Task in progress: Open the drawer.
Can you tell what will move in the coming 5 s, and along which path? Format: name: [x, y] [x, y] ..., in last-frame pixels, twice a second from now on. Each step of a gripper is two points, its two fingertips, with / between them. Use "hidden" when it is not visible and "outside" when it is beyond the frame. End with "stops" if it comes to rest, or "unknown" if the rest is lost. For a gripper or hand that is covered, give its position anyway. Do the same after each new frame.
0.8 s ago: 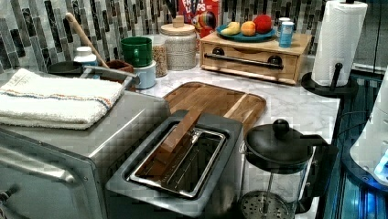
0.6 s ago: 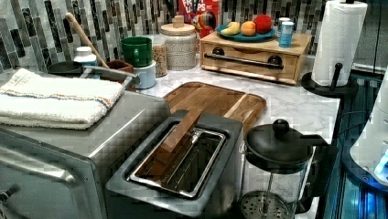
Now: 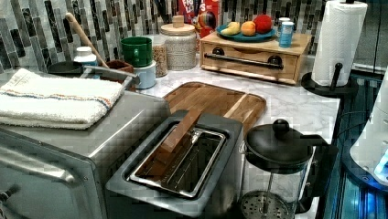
black robot gripper: [165, 22]/[196, 16] [188, 40]/[209, 32] [199, 45]/[214, 35] [210, 40]/[221, 30] [222, 37]/[231, 27] [231, 36]/[238, 27] [229, 42]/[236, 31] [231, 54]/[237, 42] [232, 66]/[239, 53] [232, 76]/[238, 63] [224, 80]/[233, 66]

